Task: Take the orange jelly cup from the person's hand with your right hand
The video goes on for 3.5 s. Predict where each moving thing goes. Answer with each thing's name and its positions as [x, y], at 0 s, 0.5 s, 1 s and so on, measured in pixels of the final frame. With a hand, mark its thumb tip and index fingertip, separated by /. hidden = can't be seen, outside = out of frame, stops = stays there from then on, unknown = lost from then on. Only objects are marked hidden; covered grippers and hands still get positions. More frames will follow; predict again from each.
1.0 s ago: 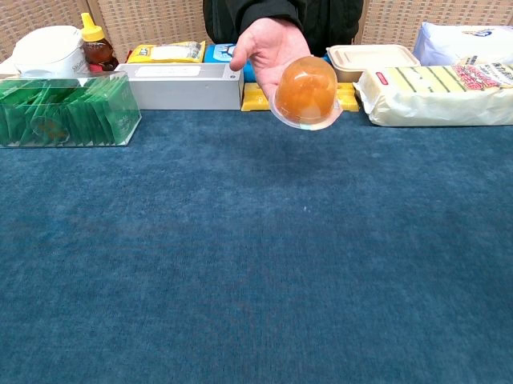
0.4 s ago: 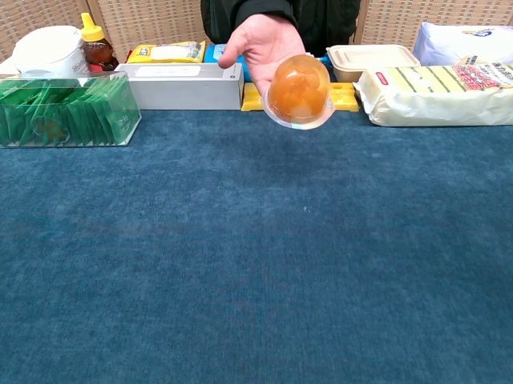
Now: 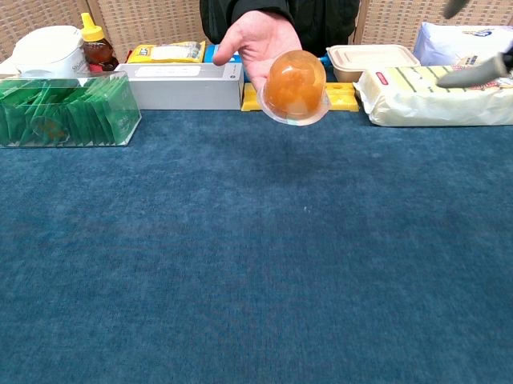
orange jelly cup: [294, 88] [295, 87] [297, 82] [300, 75] [331, 58] [355, 92] [327, 171] [313, 187]
hand (human) on the left: [216, 62]/[281, 114] [215, 63]/[281, 114] [216, 61]/[281, 110] [218, 55]/[286, 107] [220, 45]/[290, 98] [205, 36]/[274, 89] [187, 28]/[254, 83] [182, 22]/[252, 76]
right hand (five-fingered robot): [438, 82]/[446, 16] [333, 86]/[296, 6] [300, 100]/[269, 39] [297, 89]/[275, 48] [331, 73]/[305, 29] [360, 110]/[326, 66] [336, 184]/[294, 134] [329, 193]/[277, 130]

